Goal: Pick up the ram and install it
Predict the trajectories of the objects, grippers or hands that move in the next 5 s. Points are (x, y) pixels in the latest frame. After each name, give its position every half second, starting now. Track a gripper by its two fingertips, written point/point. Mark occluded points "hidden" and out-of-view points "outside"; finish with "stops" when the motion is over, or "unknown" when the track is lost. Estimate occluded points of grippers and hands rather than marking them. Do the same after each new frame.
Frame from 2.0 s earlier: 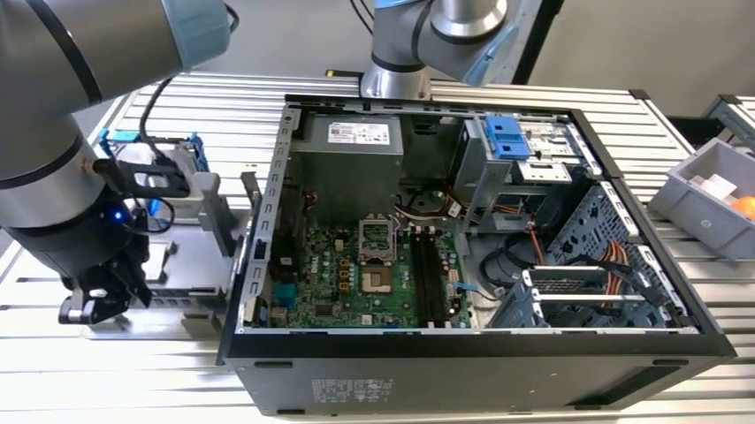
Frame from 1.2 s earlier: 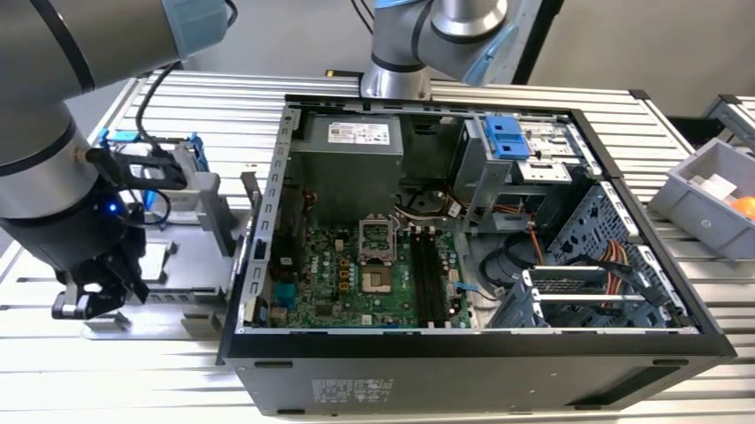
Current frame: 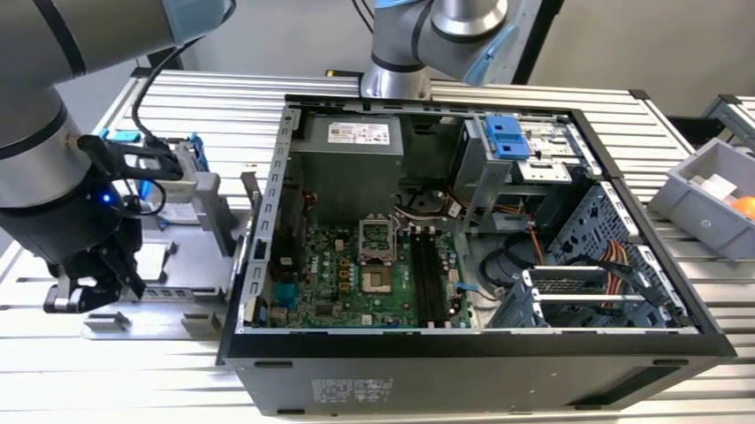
RAM stick: (129, 292) (126, 290) (123, 287) (119, 285) (116, 281) (114, 278) (111, 273) (107, 269) (103, 265) (100, 260) (96, 255)
gripper: (132, 293)/(132, 293) (130, 291)/(130, 291) (128, 288)/(128, 288) (125, 284)/(125, 284) (122, 280)/(122, 280) (119, 276)/(119, 276) (115, 272)/(115, 272) (112, 267)/(112, 267) (108, 263)/(108, 263) (105, 258)/(105, 258) (101, 253)/(101, 253)

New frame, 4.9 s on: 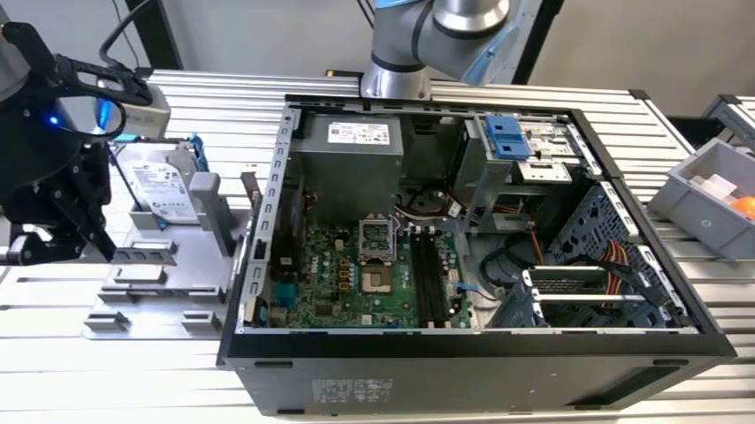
RAM stick: (97, 256) (94, 251) (91, 246) (87, 241) (84, 236) (81, 231) (75, 223) (70, 217) (69, 212) (74, 210) (79, 208)
gripper: (102, 254)/(102, 254) (98, 249)/(98, 249) (94, 244)/(94, 244) (89, 238)/(89, 238) (86, 234)/(86, 234) (84, 229)/(84, 229) (77, 220)/(77, 220) (73, 215)/(73, 215) (66, 206)/(66, 206) stops

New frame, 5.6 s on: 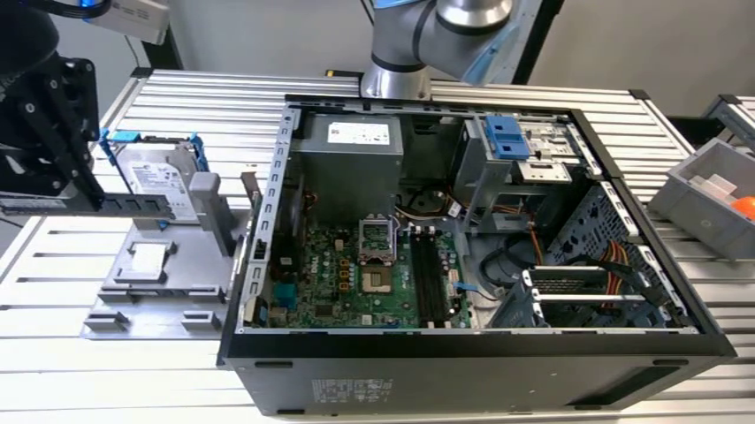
RAM stick: (85, 205) (102, 205) (120, 205) (137, 205) (147, 205) (150, 205) (155, 205) (164, 205) (175, 205) (187, 205) (199, 205)
gripper: (88, 201)/(88, 201) (109, 202)/(109, 202) (129, 202)/(129, 202) (147, 202)/(147, 202) (156, 202)/(156, 202) (157, 202)/(157, 202) (162, 202)/(162, 202) (173, 202)/(173, 202) (184, 202)/(184, 202) (195, 202)/(195, 202) (207, 202)/(207, 202)

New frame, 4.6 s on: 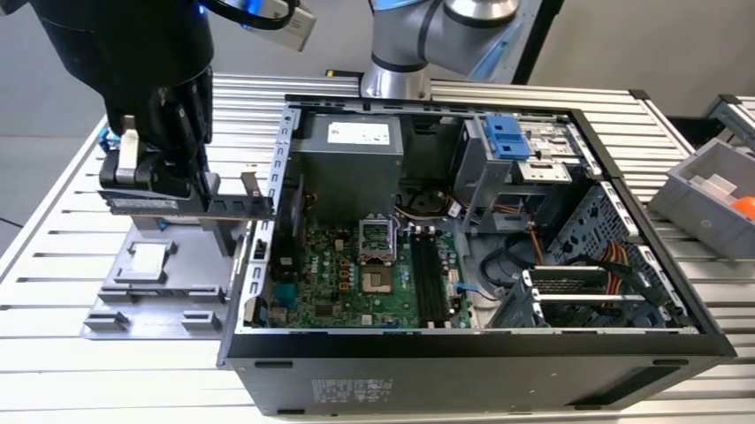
RAM stick: (189, 205) (201, 205) (213, 205) (226, 205) (238, 205) (251, 205) (263, 205) (277, 206) (289, 205) (300, 205) (310, 205)
gripper: (197, 202)/(197, 202) (209, 202)/(209, 202) (222, 203)/(222, 203) (235, 203)/(235, 203) (247, 203)/(247, 203) (260, 203)/(260, 203) (272, 203)/(272, 203) (284, 203)/(284, 203) (296, 203)/(296, 203) (307, 203)/(307, 203) (318, 203)/(318, 203)

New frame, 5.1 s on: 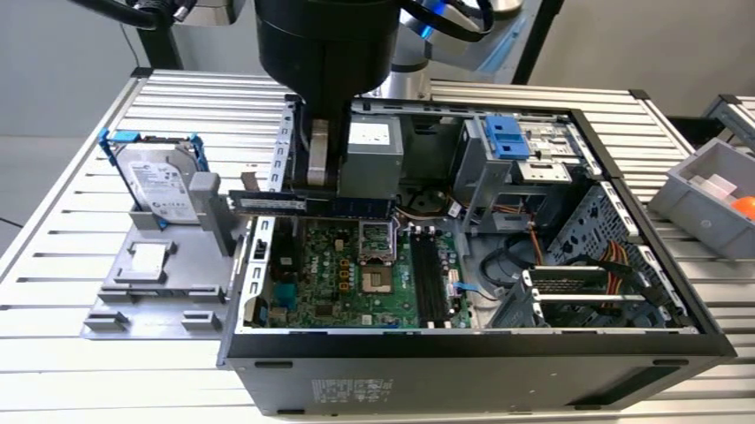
RAM stick: (311, 205) (321, 205) (331, 205) (340, 205) (350, 205) (359, 204) (368, 204) (378, 203) (387, 203) (396, 202) (402, 200)
gripper: (320, 203)/(320, 203) (330, 204)/(330, 204) (339, 204)/(339, 204) (349, 204)/(349, 204) (358, 204)/(358, 204) (367, 204)/(367, 204) (377, 204)/(377, 204) (387, 204)/(387, 204) (394, 203)/(394, 203) (405, 200)/(405, 200) (410, 199)/(410, 199)

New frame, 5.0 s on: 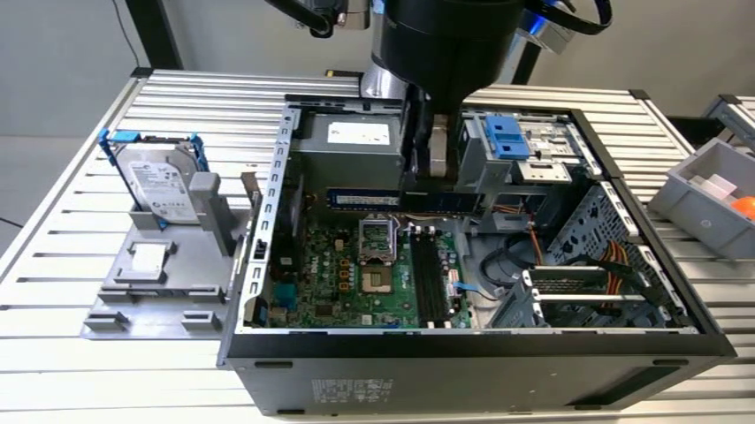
RAM stick: (402, 200) (404, 197) (407, 195) (411, 192) (415, 190) (419, 185) (421, 177) (426, 170) (436, 166) (454, 167) (471, 168)
gripper: (410, 199)/(410, 199) (412, 198)/(412, 198) (415, 193)/(415, 193) (421, 188)/(421, 188) (423, 187)/(423, 187) (423, 184)/(423, 184) (426, 176)/(426, 176) (429, 168)/(429, 168) (443, 166)/(443, 166) (462, 166)/(462, 166) (478, 167)/(478, 167)

